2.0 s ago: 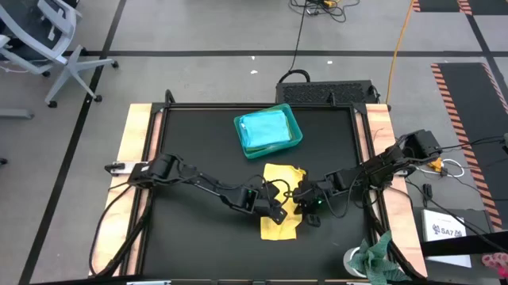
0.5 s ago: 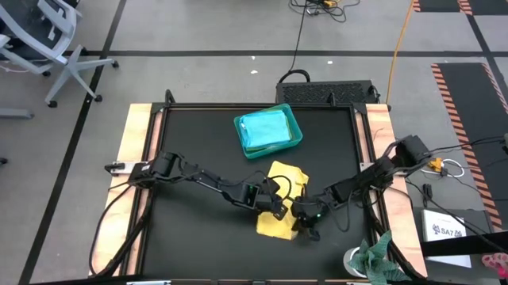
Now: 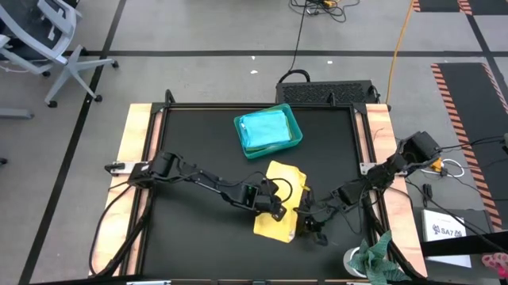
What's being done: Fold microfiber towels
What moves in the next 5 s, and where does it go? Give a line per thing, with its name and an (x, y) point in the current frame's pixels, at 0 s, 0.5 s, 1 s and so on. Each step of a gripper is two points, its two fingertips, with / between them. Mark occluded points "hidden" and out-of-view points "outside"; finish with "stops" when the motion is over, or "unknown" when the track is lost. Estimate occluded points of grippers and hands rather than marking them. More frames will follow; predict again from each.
robot's left gripper: (276, 200)/(276, 200) (269, 194)/(269, 194) (269, 171)/(270, 172) (271, 163)/(271, 164) (272, 164)/(275, 166) (271, 166)/(274, 169) (271, 169)/(274, 172) stops
robot's right gripper: (298, 234)/(298, 234) (300, 216)/(300, 216) (306, 187)/(306, 187) (301, 181)/(305, 176) (300, 178)/(306, 171) (300, 179)/(306, 173) (303, 181)/(309, 175) (299, 181)/(304, 176) (293, 181)/(297, 177) (295, 179)/(296, 179) (296, 178)/(296, 178)

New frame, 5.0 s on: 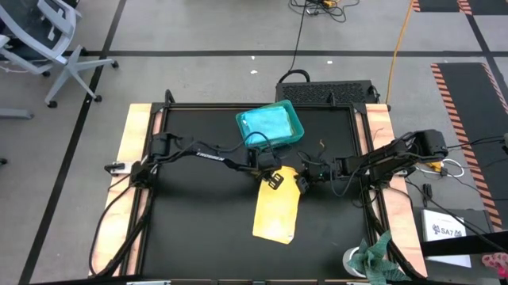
yellow microfiber towel: (277, 203) (277, 203) (277, 203) (277, 203) (277, 203) (277, 203) (280, 203) (280, 202) (279, 202) (279, 207) (279, 214)
robot's left gripper: (270, 172)/(271, 173) (267, 170)/(267, 170) (268, 165)/(270, 166) (268, 162)/(274, 166) (269, 164)/(274, 168) (275, 168)/(276, 169) (275, 171)/(275, 171) (273, 167)/(273, 167) (271, 171)/(271, 171) (271, 186)/(271, 186) (271, 202)/(271, 202)
robot's right gripper: (296, 178)/(296, 178) (296, 177)/(296, 177) (296, 177)/(296, 177) (296, 177)/(296, 177) (296, 177)/(296, 177) (296, 177)/(296, 177) (298, 176)/(298, 176) (296, 174)/(296, 174) (295, 179)/(295, 179) (296, 189)/(296, 189) (297, 201)/(297, 201)

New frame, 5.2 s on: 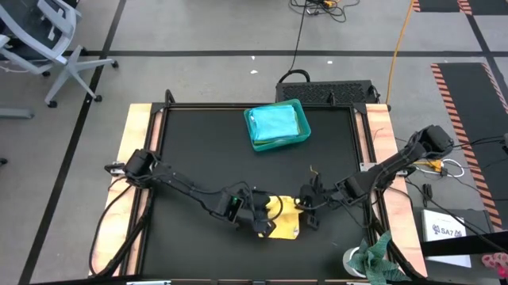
yellow microfiber towel: (279, 217) (278, 220) (278, 221) (278, 222) (279, 223) (279, 224) (279, 225) (279, 226) (280, 230) stops
robot's left gripper: (269, 209)/(269, 209) (265, 224)/(265, 224) (264, 232)/(264, 232) (264, 234)/(264, 234) (266, 239)/(266, 239) (264, 241)/(266, 243) (265, 241)/(266, 243) (263, 231)/(264, 233) (264, 229)/(265, 231) (266, 222)/(268, 224) (268, 214)/(270, 216)
robot's right gripper: (296, 207)/(296, 207) (294, 226)/(294, 226) (295, 228)/(295, 228) (296, 231)/(296, 231) (300, 231)/(300, 231) (303, 232)/(303, 228) (302, 233)/(303, 227) (298, 234)/(298, 228) (292, 239)/(290, 234) (293, 228)/(292, 224) (293, 224)/(294, 220)

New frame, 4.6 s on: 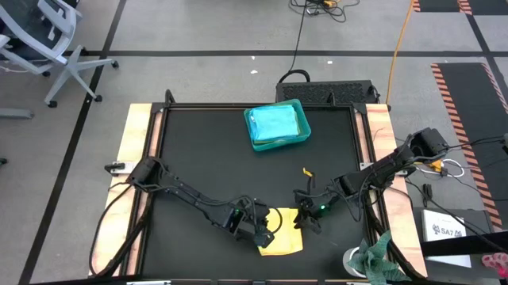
yellow microfiber towel: (279, 231) (279, 231) (279, 231) (280, 230) (281, 227) (285, 226) (291, 222) stops
robot's left gripper: (266, 220)/(268, 222) (268, 214)/(270, 216) (268, 214)/(270, 216) (268, 214)/(270, 216) (268, 214)/(270, 216) (268, 214)/(270, 216) (276, 214)/(278, 216) (280, 213)/(282, 215) (281, 213)/(282, 215) (281, 211)/(282, 213) (281, 207)/(283, 209)
robot's right gripper: (294, 228)/(294, 223) (293, 225)/(295, 222) (289, 221)/(290, 218) (286, 215)/(288, 211) (283, 209)/(285, 207) (293, 210)/(293, 210) (300, 207)/(300, 207) (303, 204)/(303, 204) (307, 206)/(307, 205) (312, 206)/(313, 201) (305, 205)/(307, 199)

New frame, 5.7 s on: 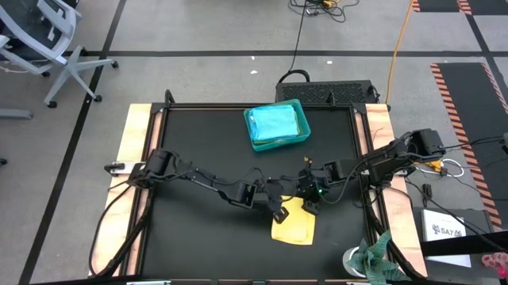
yellow microfiber towel: (294, 220) (294, 221) (295, 222) (295, 222) (295, 222) (295, 222) (292, 216) (287, 190) (278, 161) (267, 136) (258, 119)
robot's left gripper: (282, 199)/(283, 201) (273, 197)/(274, 199) (277, 197)/(280, 203) (272, 192)/(278, 200) (277, 197)/(283, 206) (279, 198)/(285, 204) (285, 196)/(285, 196) (284, 173)/(284, 173) (273, 135)/(273, 135) (265, 114)/(266, 114) (258, 93)/(258, 93)
robot's right gripper: (304, 210)/(306, 204) (304, 210)/(306, 204) (305, 210)/(306, 204) (305, 210)/(306, 204) (304, 209)/(306, 203) (304, 206)/(304, 204) (301, 203)/(301, 203) (295, 189)/(295, 189) (288, 144)/(288, 144) (272, 132)/(272, 132) (264, 115)/(264, 115)

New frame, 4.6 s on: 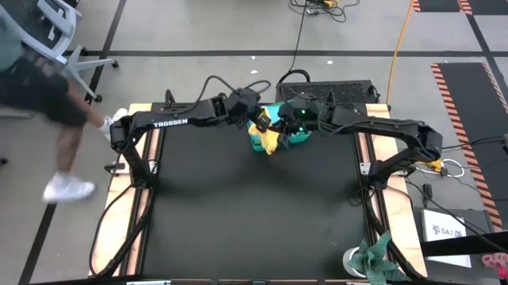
yellow microfiber towel: (265, 131) (256, 116) (256, 116) (255, 117) (263, 120) (268, 121) (272, 123) (275, 122) stops
robot's left gripper: (263, 109)/(264, 109) (257, 93)/(257, 93) (258, 96)/(258, 96) (258, 102)/(258, 102) (271, 100)/(271, 100) (274, 106)/(274, 106) (276, 91)/(277, 93) (266, 85)/(268, 88) (262, 104)/(264, 107) (254, 125)/(257, 128) (254, 128)/(257, 131)
robot's right gripper: (269, 128)/(269, 128) (261, 115)/(261, 115) (256, 118)/(256, 118) (265, 125)/(265, 125) (276, 126)/(276, 126) (284, 131)/(284, 131) (286, 135)/(289, 133) (288, 130)/(292, 126) (286, 117)/(289, 112) (268, 135)/(270, 132) (276, 139)/(278, 130)

